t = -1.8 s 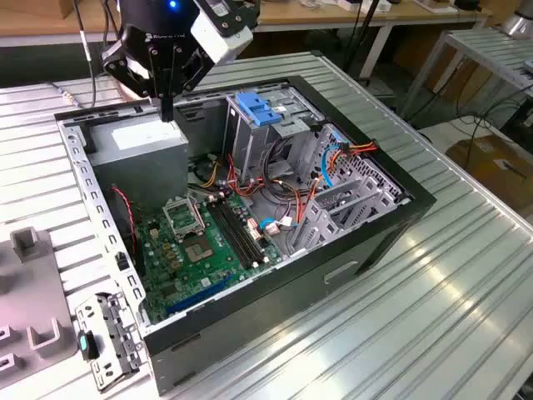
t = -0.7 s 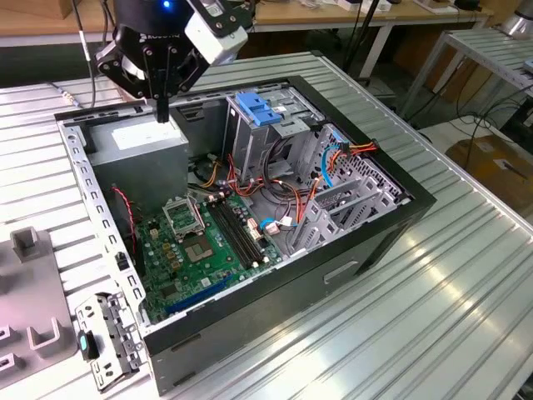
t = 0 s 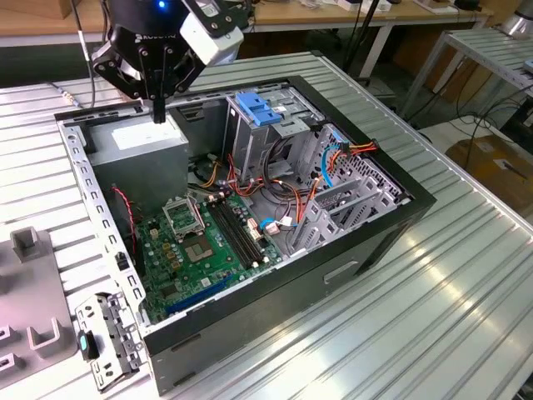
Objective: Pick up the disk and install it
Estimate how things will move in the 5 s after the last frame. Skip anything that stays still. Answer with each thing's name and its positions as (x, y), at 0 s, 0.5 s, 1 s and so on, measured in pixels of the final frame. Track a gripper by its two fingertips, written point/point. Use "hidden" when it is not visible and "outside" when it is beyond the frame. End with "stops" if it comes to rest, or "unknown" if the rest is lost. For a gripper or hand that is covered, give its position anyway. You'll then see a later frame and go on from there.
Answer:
gripper: (162, 122)/(161, 122) (159, 122)/(159, 122) (156, 123)/(156, 123) (154, 123)/(153, 123) (151, 124)/(150, 124) (148, 125)/(148, 125) (145, 125)/(145, 125) (142, 126)/(142, 126) (139, 127)/(138, 127) (136, 127)/(135, 127) (133, 128)/(133, 128)

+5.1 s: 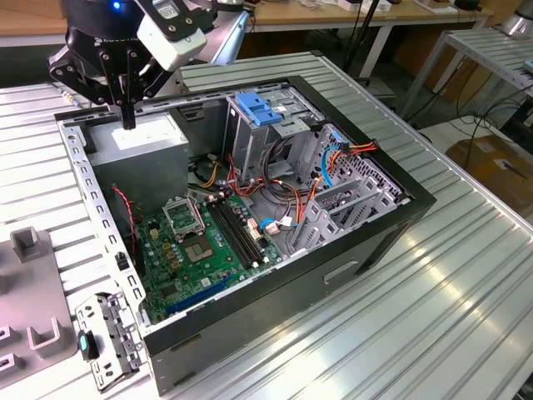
gripper: (132, 128)/(132, 128) (132, 128)/(131, 128) (131, 128)/(131, 128) (129, 129)/(128, 129) (124, 130)/(123, 130) (119, 131)/(119, 131) (115, 132)/(114, 132) (109, 133)/(109, 134) (103, 135)/(103, 135) (98, 136)/(98, 136) (93, 137)/(93, 137)

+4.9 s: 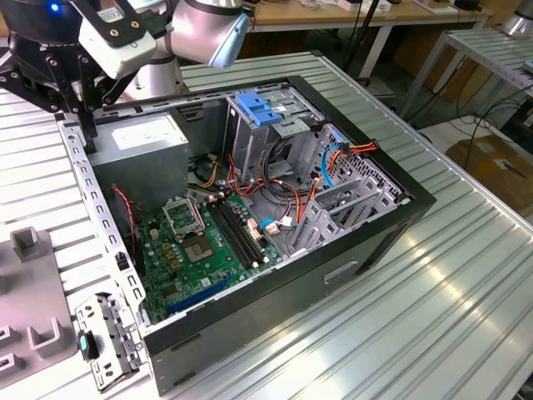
gripper: (94, 137)/(94, 137) (88, 139)/(88, 139) (83, 140)/(82, 140) (76, 142)/(75, 142) (70, 143)/(69, 143) (68, 144)/(68, 144) (67, 144)/(67, 144) (64, 145)/(64, 145) (58, 146)/(58, 146) (53, 148)/(52, 148) (45, 150)/(44, 150)

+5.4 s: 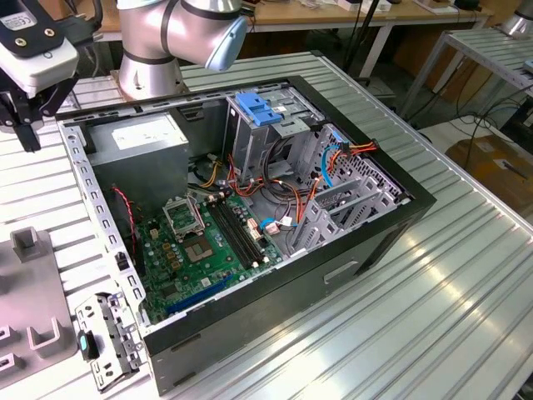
gripper: (39, 151)/(38, 151) (33, 153)/(32, 153) (26, 155)/(25, 155) (19, 157)/(18, 157) (9, 160)/(8, 160) (2, 162)/(2, 162) outside outside outside outside outside

